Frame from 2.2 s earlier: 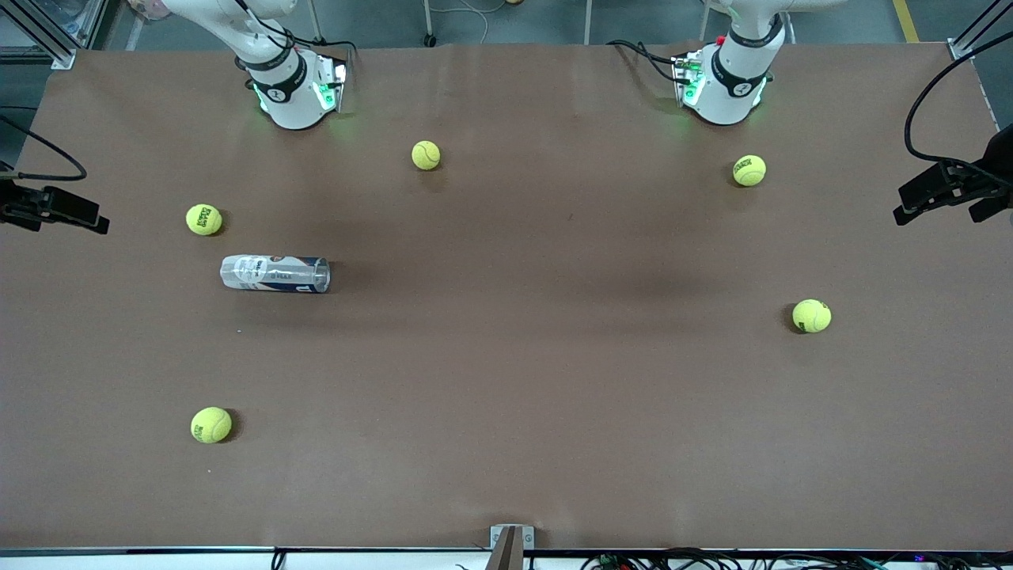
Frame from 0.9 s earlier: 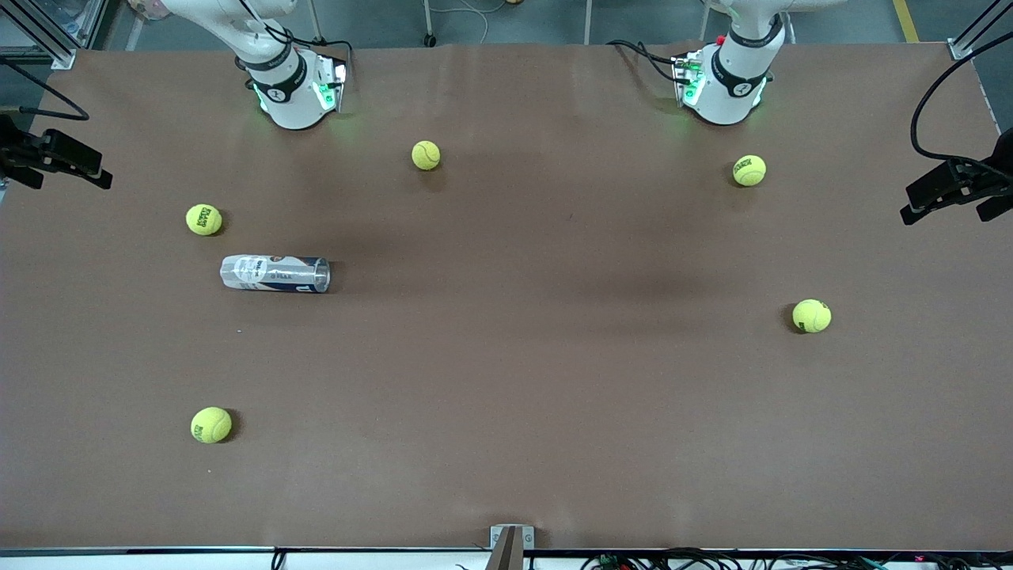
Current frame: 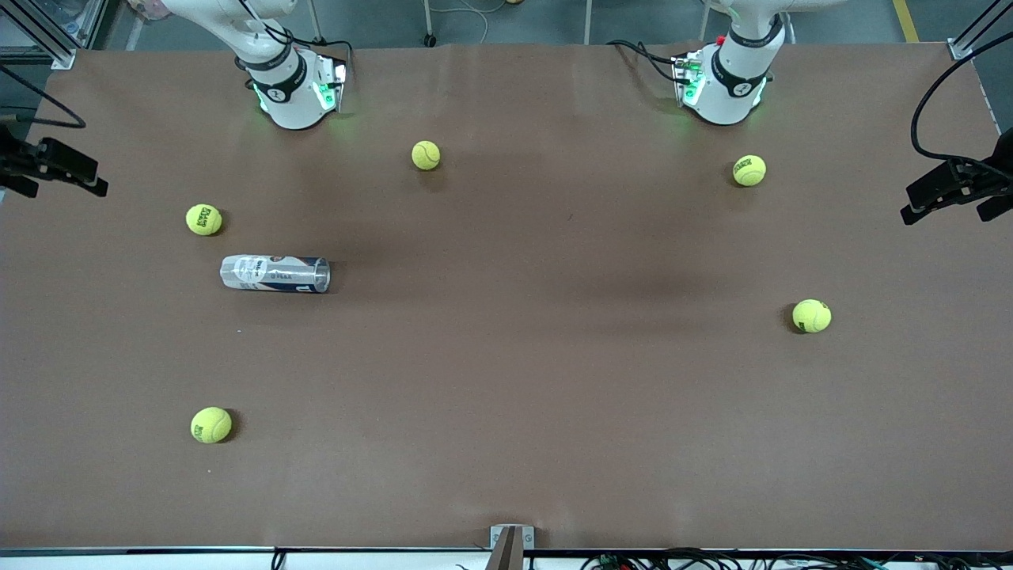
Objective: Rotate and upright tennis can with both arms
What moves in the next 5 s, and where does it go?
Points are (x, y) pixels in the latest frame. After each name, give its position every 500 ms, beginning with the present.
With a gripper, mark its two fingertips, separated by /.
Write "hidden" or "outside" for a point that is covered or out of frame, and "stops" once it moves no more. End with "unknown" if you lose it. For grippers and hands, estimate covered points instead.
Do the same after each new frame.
clear tennis ball can with white and blue label: (275, 274) (275, 274) (275, 274) (275, 274) (275, 274) (275, 274) (275, 274) (275, 275) (275, 278) (313, 278) (370, 276)
robot's right gripper: (39, 191)/(104, 190) (54, 235)/(114, 239) (84, 215)/(121, 256) (160, 217)/(168, 269) (220, 232)/(222, 279) (251, 243)/(250, 285) (259, 249)/(256, 290) (267, 255)/(264, 295) (272, 259)/(271, 294) (276, 258)/(276, 285) (300, 256)/(303, 285)

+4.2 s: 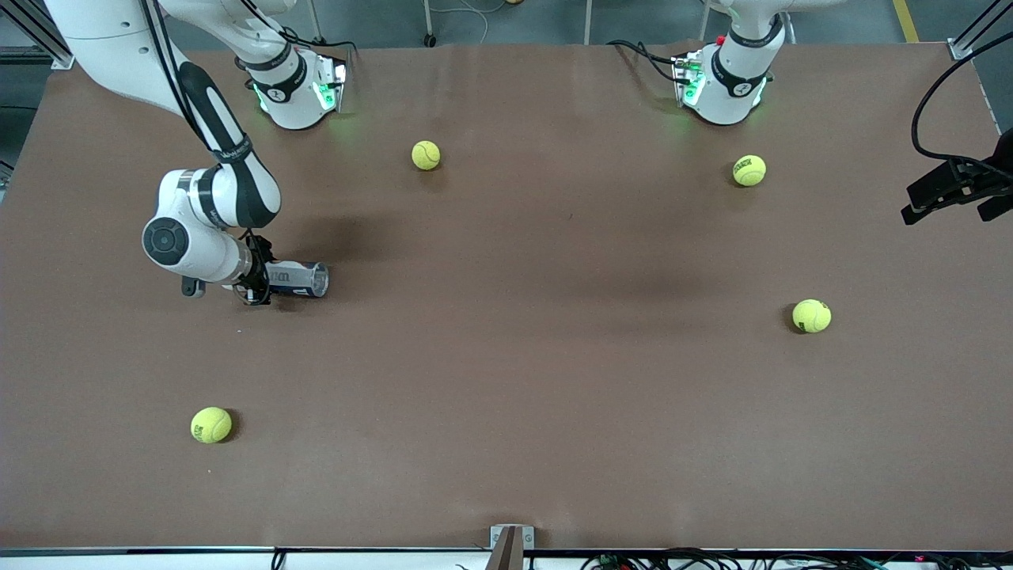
clear tennis ball can with white and blue label: (275, 279) (333, 277) (390, 276) (448, 274) (523, 283) (552, 293) (556, 294) (561, 296) stops
robot's left gripper: (908, 219)/(979, 215) (908, 219)/(979, 215) (908, 219)/(979, 215) (908, 219)/(979, 215) (909, 219)/(980, 215) (908, 219)/(979, 215) (871, 215)/(935, 214) (783, 230)/(835, 234) (714, 255)/(755, 256) (665, 276)/(693, 273) (648, 285)/(660, 284)
robot's right gripper: (272, 262)/(271, 290) (279, 256)/(280, 283) (328, 259)/(332, 288) (441, 262)/(448, 290) (514, 272)/(522, 299) (545, 283)/(551, 308) (556, 284)/(563, 307) (554, 279)/(565, 312) (552, 273)/(563, 307) (555, 251)/(567, 288) (487, 253)/(511, 295)

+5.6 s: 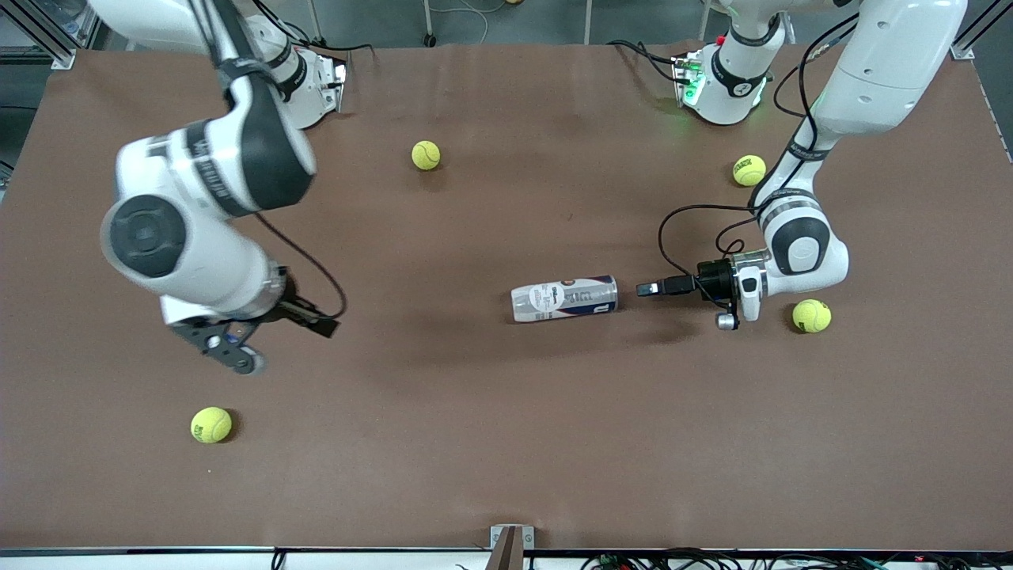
clear tennis ball can with white and blue label: (565, 299) (565, 299) (563, 303) (564, 307) (575, 310) (588, 297) (577, 291) (557, 272) (535, 252) stops
robot's left gripper: (638, 292)/(642, 292) (613, 300)/(616, 301) (592, 308)/(595, 308) (594, 311)/(594, 311) (606, 315)/(606, 315) (620, 309)/(620, 309) (585, 300)/(586, 300) (529, 273)/(530, 272) (512, 256)/(513, 256) (506, 256)/(518, 253) (490, 261)/(529, 249)
robot's right gripper: (285, 297)/(330, 325) (150, 317)/(203, 325) (88, 318)/(147, 321) (44, 313)/(104, 315) (43, 314)/(105, 314) (32, 287)/(96, 285) (43, 256)/(104, 254) (31, 212)/(94, 209) (17, 187)/(84, 184) stops

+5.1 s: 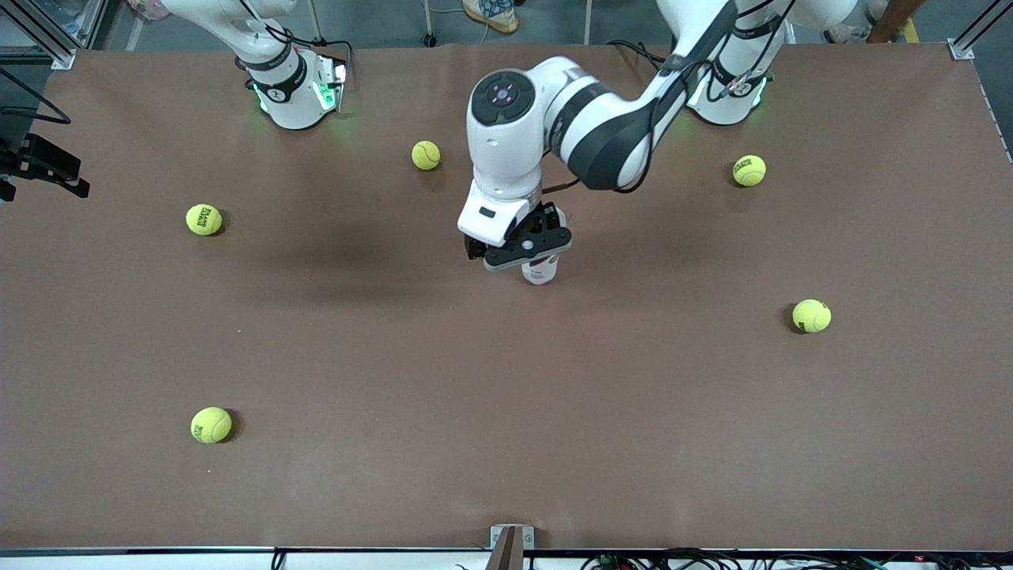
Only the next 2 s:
robot's left gripper: (489, 261)/(537, 247) (550, 277)/(604, 257) (694, 308)/(751, 286) (823, 281)/(887, 268) (881, 247)/(952, 245)
robot's right gripper: (16, 195)/(85, 192) (31, 191)/(96, 191) stops

